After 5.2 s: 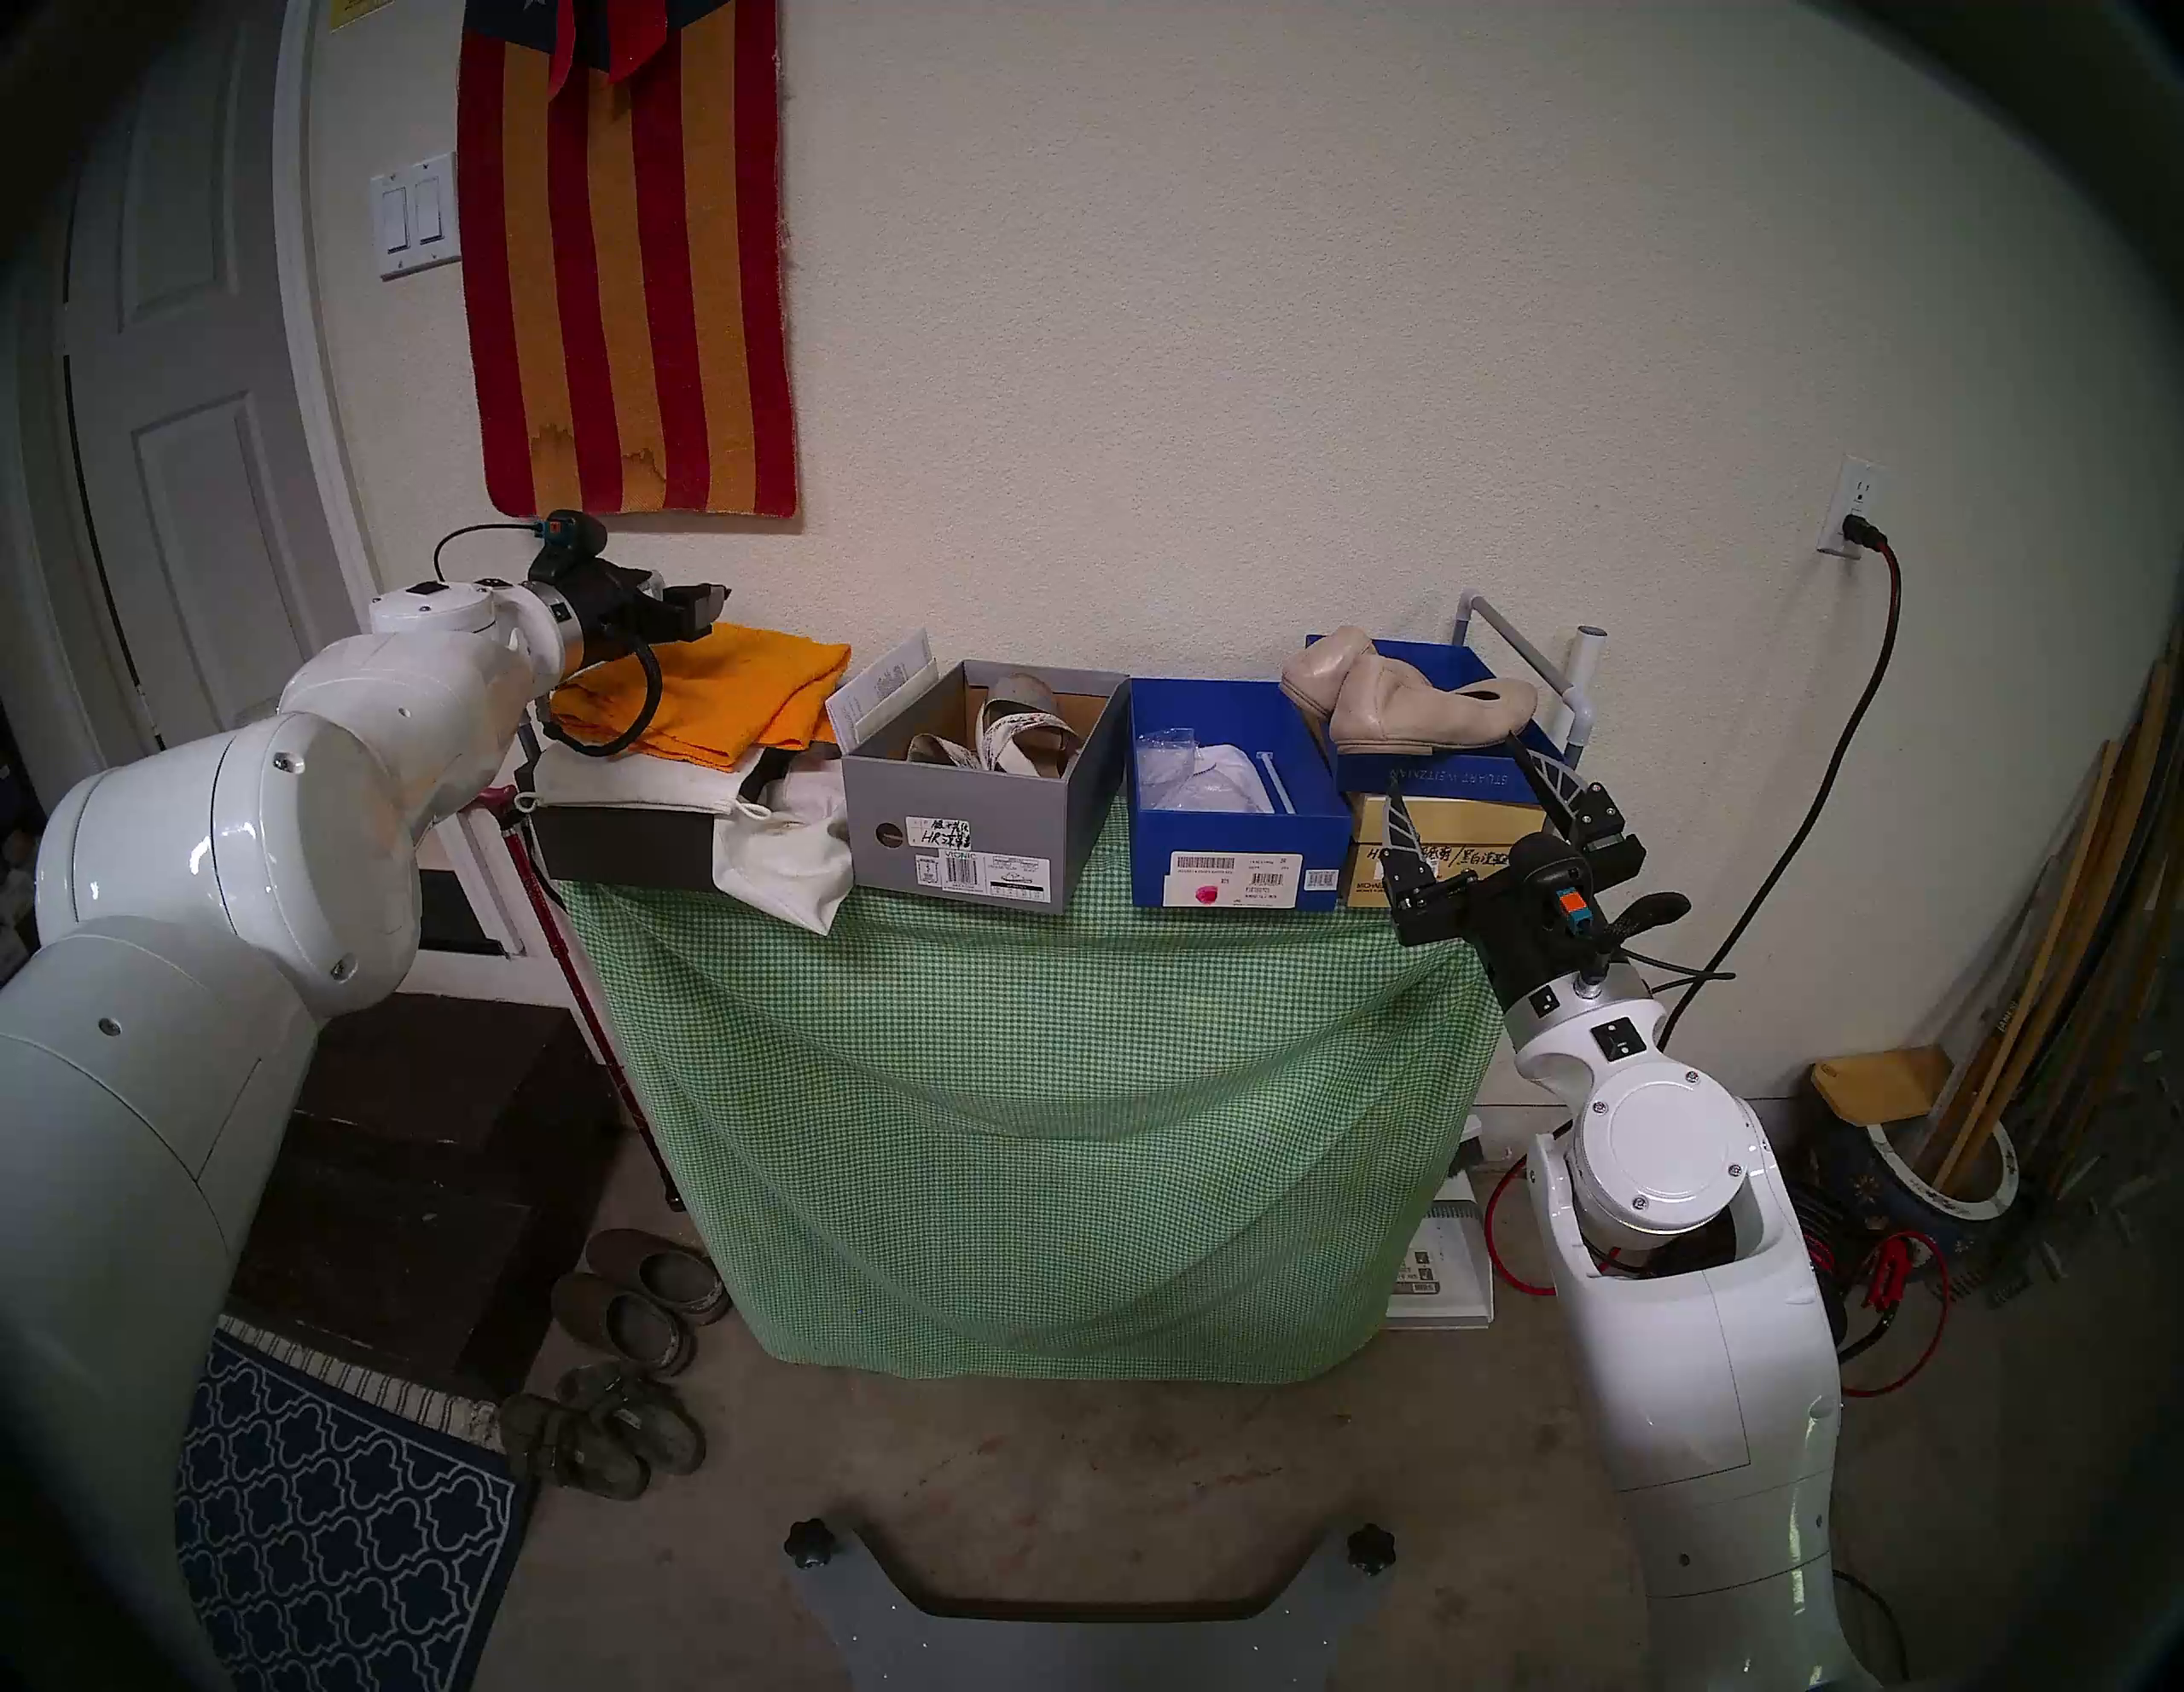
beige flat shoe: (1426, 706) (1426, 706) (1426, 706) (1426, 706) (1426, 706) (1420, 703) (1406, 696) (1403, 689) (1396, 693) (1398, 674) (1398, 652)
robot's left gripper: (646, 574)/(721, 587) (664, 596)/(737, 617) (664, 593)/(737, 617) (661, 584)/(734, 611) (658, 576)/(732, 604) (655, 567)/(729, 598) (650, 559)/(725, 593) (648, 549)/(724, 585) (643, 538)/(721, 578) (635, 529)/(717, 571) (624, 519)/(710, 562)
robot's right gripper: (1514, 751)/(1397, 789) (1514, 751)/(1397, 789) (1514, 751)/(1397, 789) (1515, 709)/(1396, 749) (1459, 725)/(1349, 771) (1430, 732)/(1327, 782) (1422, 709)/(1322, 762) (1406, 685)/(1308, 739) (1359, 701)/(1324, 721) (1379, 680)/(1349, 695) (1403, 629)/(1378, 640)

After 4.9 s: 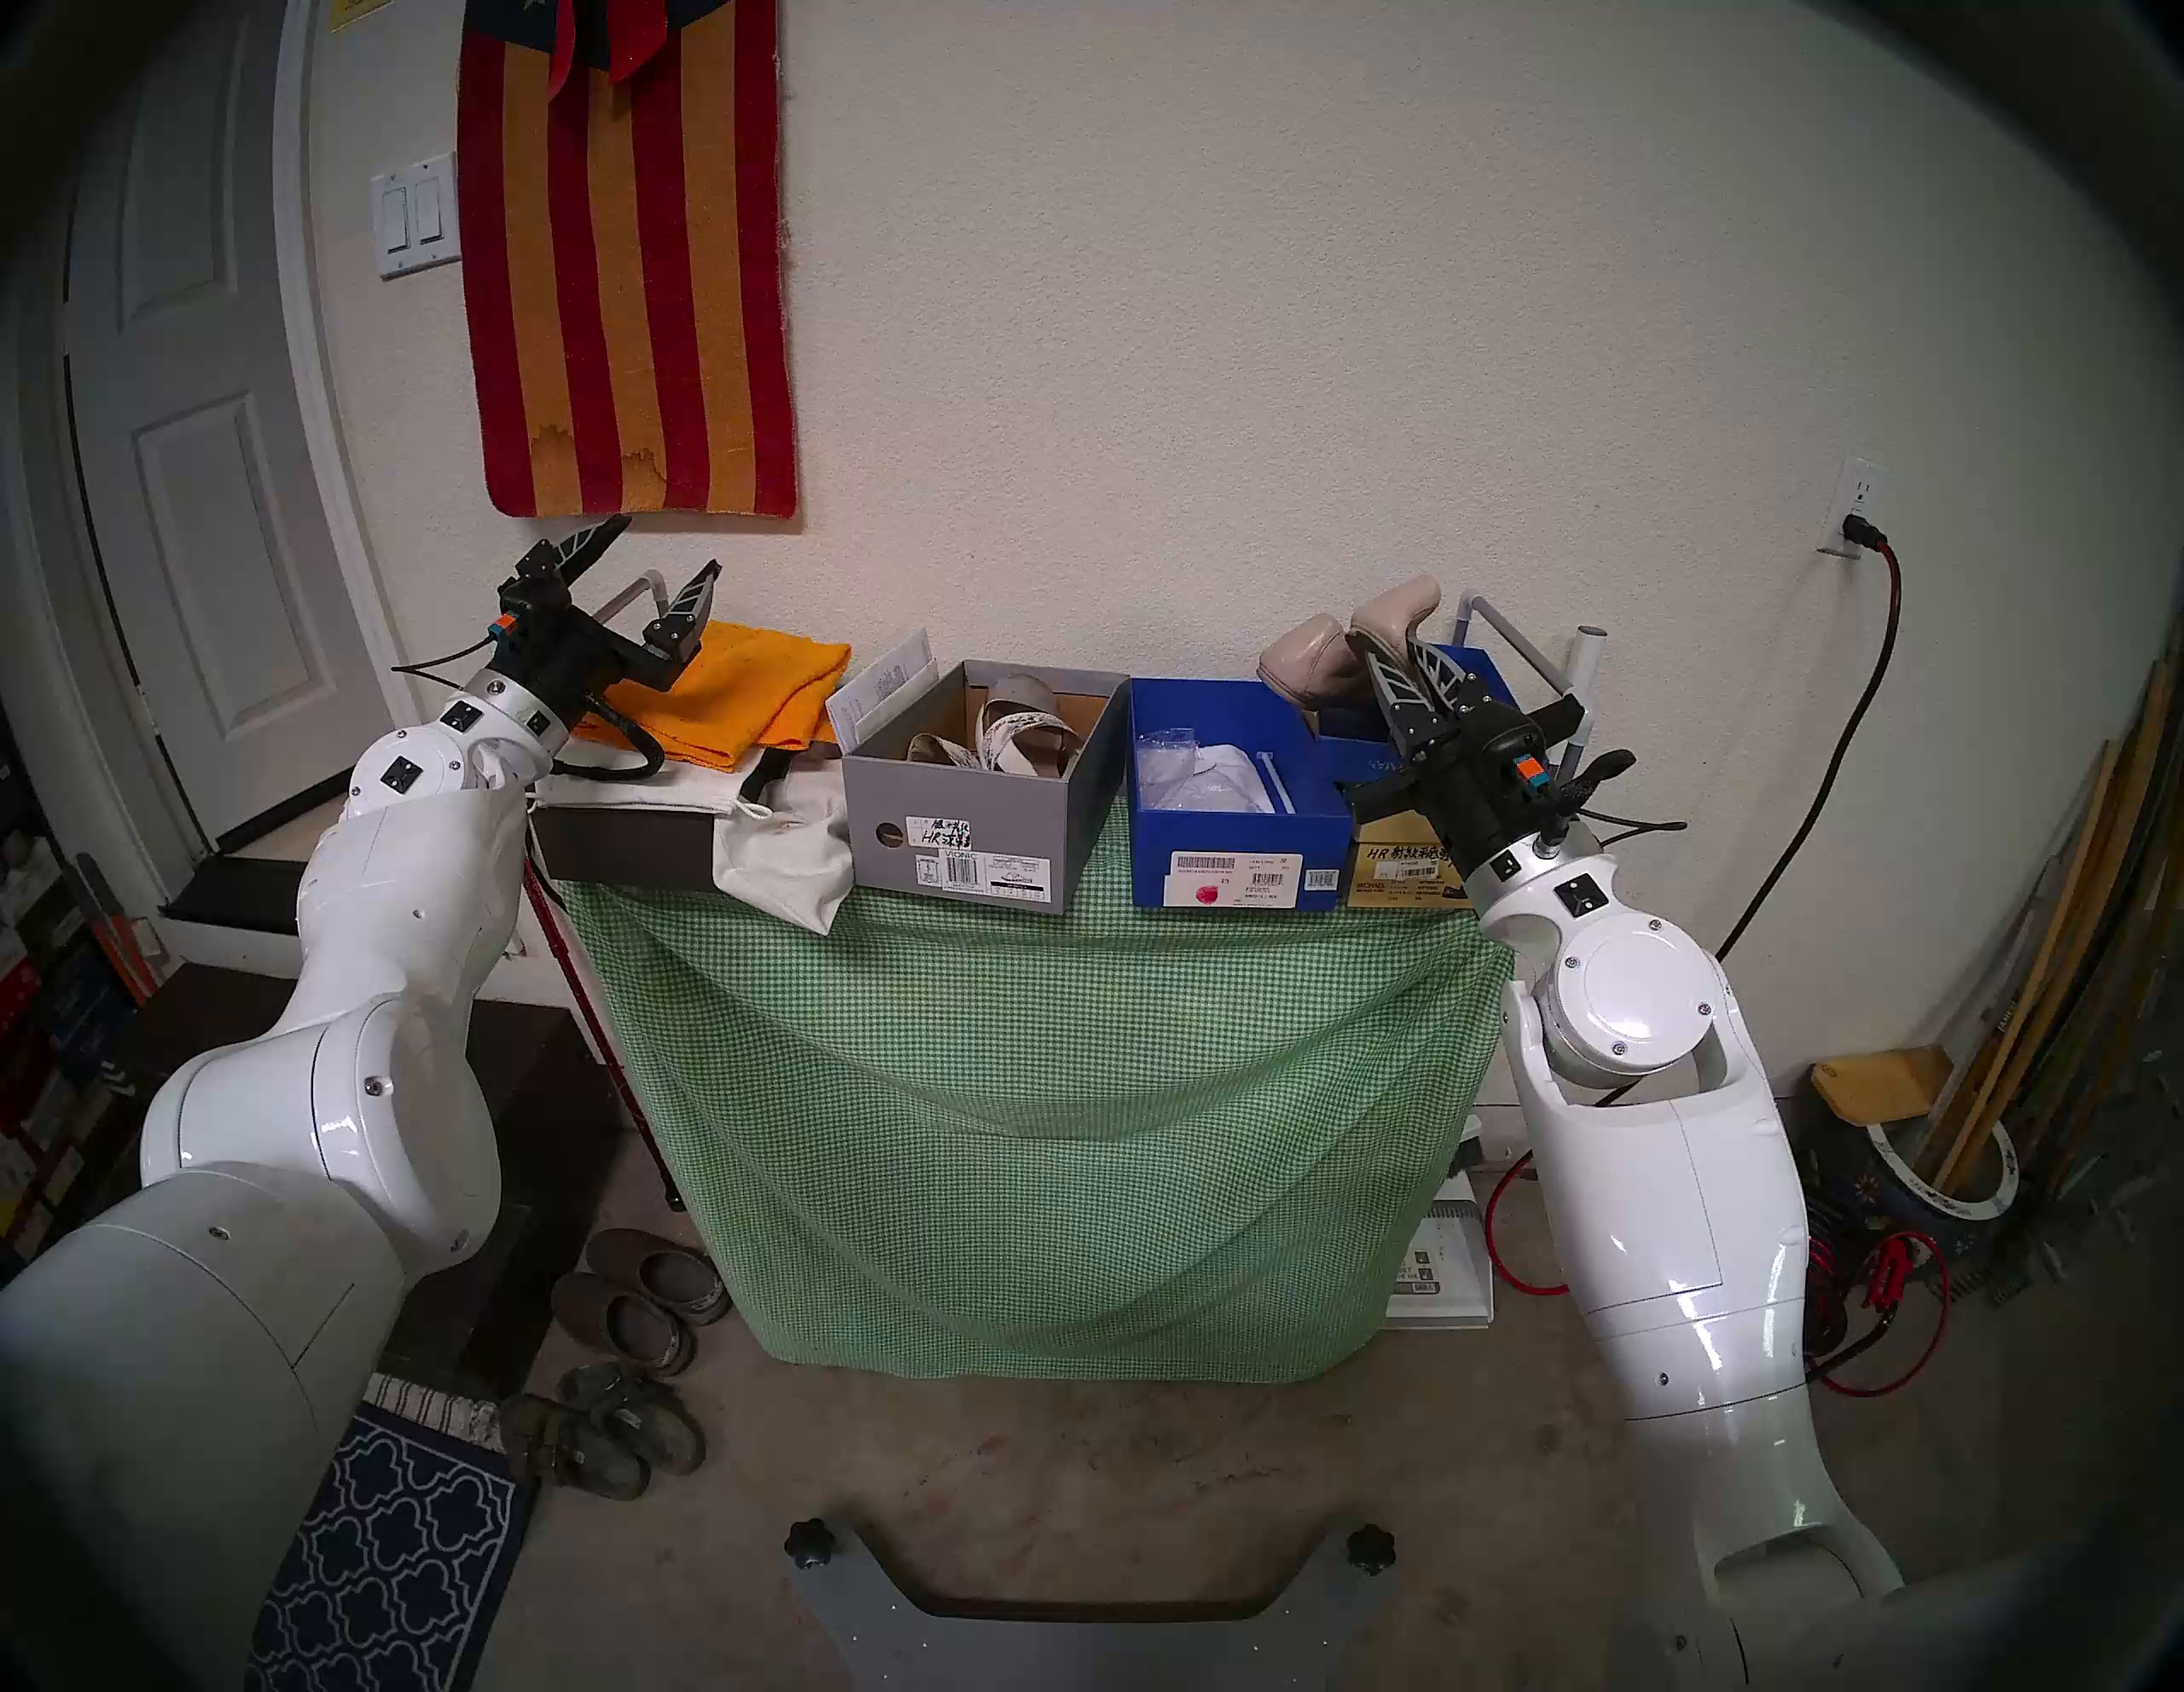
beige flat shoe: (1399, 658) (1396, 628) (1399, 579) (1360, 549) (1315, 461) (1297, 368) (1304, 324) (1263, 423) (1239, 532) (1183, 553) (1116, 563)
robot's left gripper: (627, 521)/(711, 564) (615, 513)/(704, 556) (604, 508)/(698, 551) (592, 503)/(690, 547) (578, 499)/(681, 542) (556, 494)/(666, 536) (536, 510)/(652, 549) (526, 539)/(646, 573) (524, 558)/(645, 590) (520, 576)/(643, 604) (514, 596)/(637, 620)
robot's right gripper: (1403, 637)/(1378, 648) (1392, 581)/(1375, 589) (1393, 515)/(1375, 525) (1342, 481)/(1325, 493) (1284, 398)/(1266, 411) (1276, 252)/(1260, 262) (1284, 230)/(1268, 238) (1234, 319)/(1223, 328) (1202, 446)/(1195, 456) (1172, 512)/(1166, 522) (1066, 487)/(1061, 497)

